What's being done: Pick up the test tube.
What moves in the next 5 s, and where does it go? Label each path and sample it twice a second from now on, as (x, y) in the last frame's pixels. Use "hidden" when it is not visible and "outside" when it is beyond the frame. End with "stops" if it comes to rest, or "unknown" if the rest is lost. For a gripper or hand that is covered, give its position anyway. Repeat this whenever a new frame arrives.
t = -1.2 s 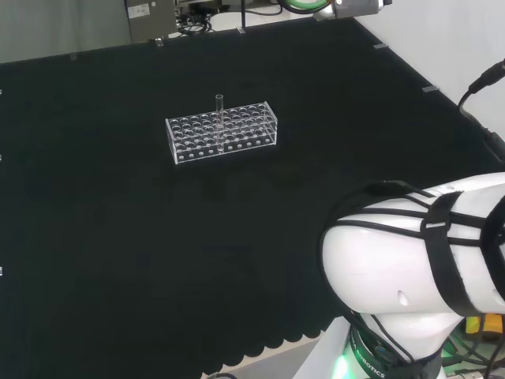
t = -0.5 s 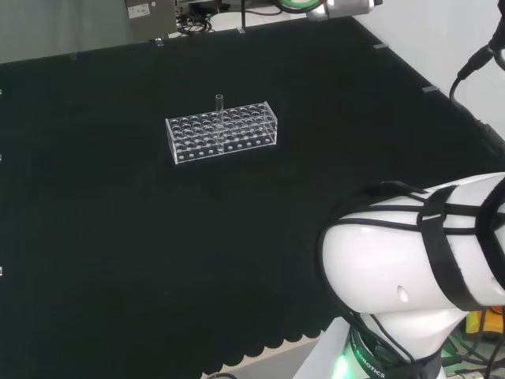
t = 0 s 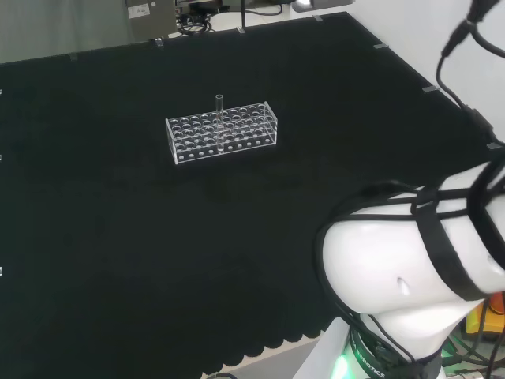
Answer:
robot's hand: outside outside outside (209, 37) (214, 64) (214, 85) (215, 100) (215, 104) (215, 108) (210, 107) (205, 108)

